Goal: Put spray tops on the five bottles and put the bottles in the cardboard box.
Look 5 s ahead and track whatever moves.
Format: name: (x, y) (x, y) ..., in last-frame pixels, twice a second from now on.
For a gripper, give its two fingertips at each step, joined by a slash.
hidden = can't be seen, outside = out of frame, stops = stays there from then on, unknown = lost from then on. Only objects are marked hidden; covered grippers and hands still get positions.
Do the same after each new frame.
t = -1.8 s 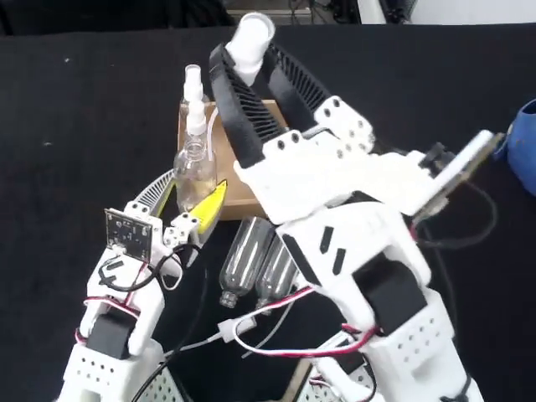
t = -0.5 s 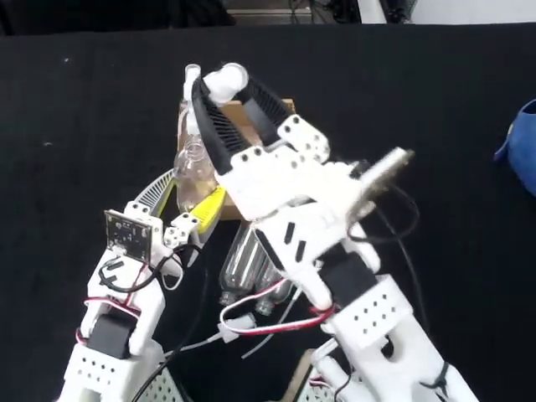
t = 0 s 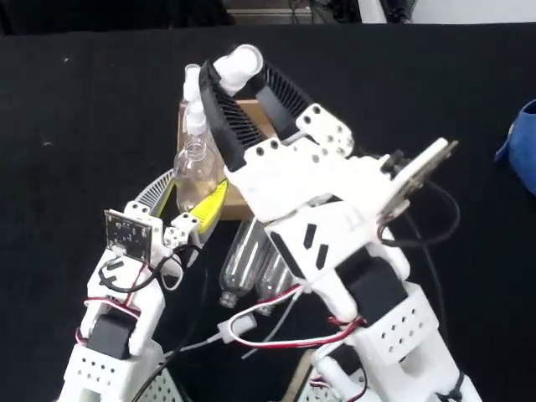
white spray top: (232, 76) (224, 80) (229, 81) (235, 71) (217, 99) (193, 129) (190, 131) (193, 131) stops
right gripper: (208, 60)/(238, 52) (201, 69)/(234, 58) (206, 70)/(240, 61) (210, 56)/(245, 50) (192, 91)/(228, 79) (168, 132)/(204, 109) (167, 131)/(198, 107) (178, 94)/(189, 87) (186, 111)/(196, 106) (183, 127)/(194, 120) (224, 131)/(237, 127)

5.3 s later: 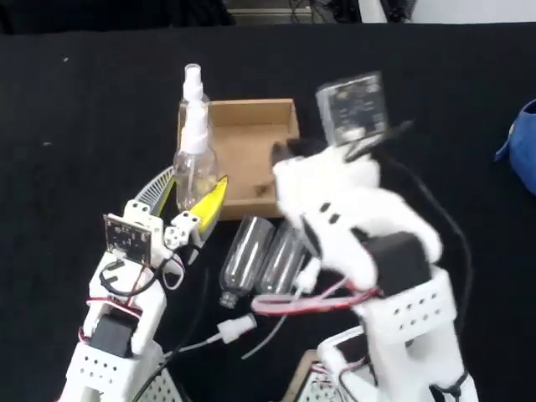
clear plastic bottle: (195, 176) (153, 171) (110, 166) (85, 163) hidden hidden hidden hidden hidden hidden hidden
white spray top: (195, 134) (145, 129) (94, 124) (64, 121) hidden hidden hidden hidden hidden hidden hidden
left gripper: (174, 166)/(227, 177) (132, 165)/(184, 169) (90, 165)/(141, 161) (55, 165)/(98, 155) (30, 168)/(54, 154) (5, 171)/(10, 153) (0, 195)/(0, 170) (0, 204)/(0, 181) outside outside (0, 230)/(0, 205)
right gripper: (276, 144)/(290, 141) (274, 159)/(298, 150) (272, 173)/(307, 159) (271, 184)/(312, 166) (270, 189)/(311, 172) (270, 195)/(309, 177) stops

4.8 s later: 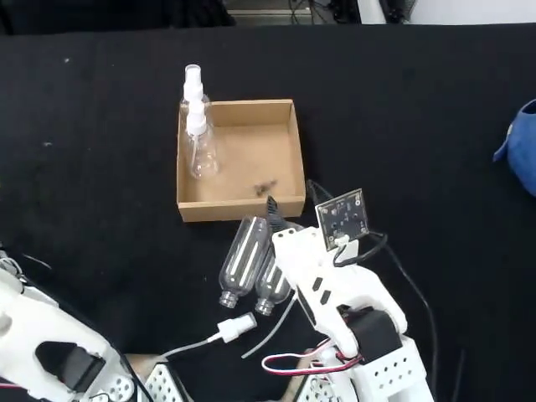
clear plastic bottle: hidden hidden hidden hidden hidden (4, 178) (93, 140) (133, 149) (168, 157) (176, 163) (183, 164)
white spray top: hidden hidden hidden hidden hidden hidden (76, 106) (116, 118) (151, 128) (162, 132) (169, 129)
left gripper: outside (0, 234)/(0, 209) outside outside outside (0, 161)/(17, 142) (66, 117)/(119, 109) (107, 127)/(164, 121) (143, 137)/(201, 134) (155, 142)/(208, 141) (162, 140)/(213, 140)
right gripper: (270, 197)/(308, 180) (270, 197)/(308, 180) (270, 197)/(308, 180) (270, 197)/(308, 180) (270, 197)/(308, 180) (296, 188)/(338, 176) (315, 168)/(359, 162) stops

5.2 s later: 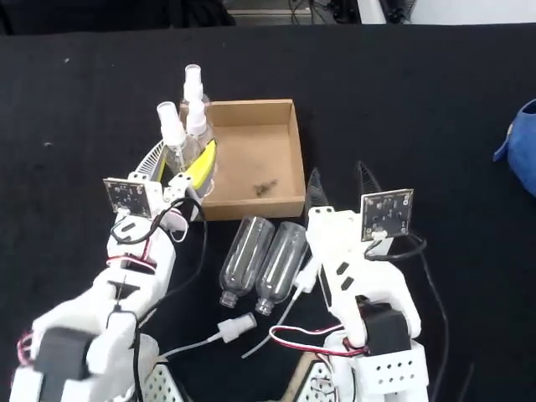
clear plastic bottle: (185, 164) (188, 167) (188, 167) (192, 171) (194, 180) stops
white spray top: (173, 128) (177, 131) (178, 131) (184, 137) (192, 149) stops
left gripper: (165, 139)/(214, 140) (169, 142)/(217, 144) (171, 143)/(217, 145) (175, 145)/(220, 150) (177, 143)/(226, 152) (177, 143)/(227, 152) (177, 143)/(227, 152) (172, 133)/(225, 142) (151, 112)/(209, 121) (108, 79)/(172, 82) (26, 138)/(86, 134)

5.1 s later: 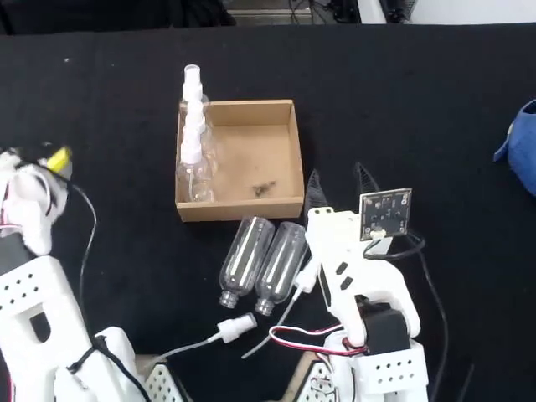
clear plastic bottle: (282, 265) (282, 265) (282, 265) (282, 265) (281, 265) (279, 264) (283, 262) (295, 266) (301, 268) (313, 271) hidden
white spray top: (301, 287) (301, 287) (301, 287) (301, 287) (301, 287) (301, 287) (307, 289) (325, 294) (329, 296) (334, 302) (332, 306)
left gripper: (8, 154)/(67, 148) (77, 240)/(138, 234) (94, 271)/(153, 270) (97, 280)/(157, 280) stops
right gripper: (315, 169)/(358, 162) (318, 167)/(364, 157) (322, 194)/(367, 169) (283, 270)/(300, 233) (270, 266)/(308, 281) (268, 264)/(307, 280) (269, 262)/(307, 279) (279, 263)/(313, 280) (284, 264)/(318, 281) (296, 272)/(330, 276) (316, 260)/(346, 250)

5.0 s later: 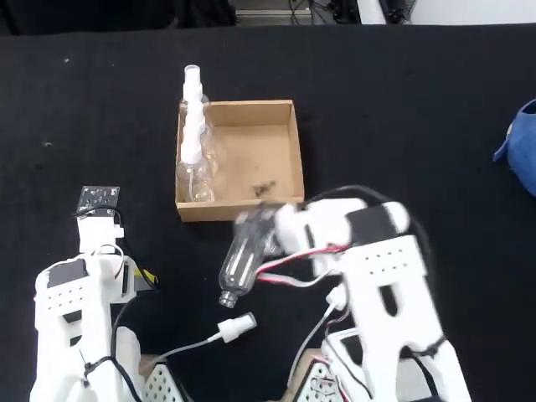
clear plastic bottle: hidden hidden (405, 245) (409, 246) (417, 250) (416, 249) (414, 248) (413, 248) (415, 250) (415, 250) (409, 239)
clear plastic bottle: (245, 260) (245, 260) (245, 260) (245, 260) (245, 260) (248, 257) (250, 253) stops
left gripper: (97, 280)/(157, 280) (106, 284)/(156, 295) (114, 287)/(155, 310) (158, 294)/(190, 327) (227, 301)/(250, 345) (226, 303)/(248, 346) (224, 304)/(245, 347) (223, 305)/(243, 348) (229, 314)/(240, 338) (232, 312)/(244, 335) (206, 288)/(216, 307)
right gripper: (316, 260)/(346, 250) (346, 251)/(378, 249) (376, 243)/(411, 248) (393, 241)/(428, 250) (401, 245)/(436, 253) (400, 244)/(435, 252) (398, 243)/(434, 252) (397, 243)/(432, 251) (399, 245)/(434, 253) (399, 245)/(434, 253) (393, 234)/(428, 243)

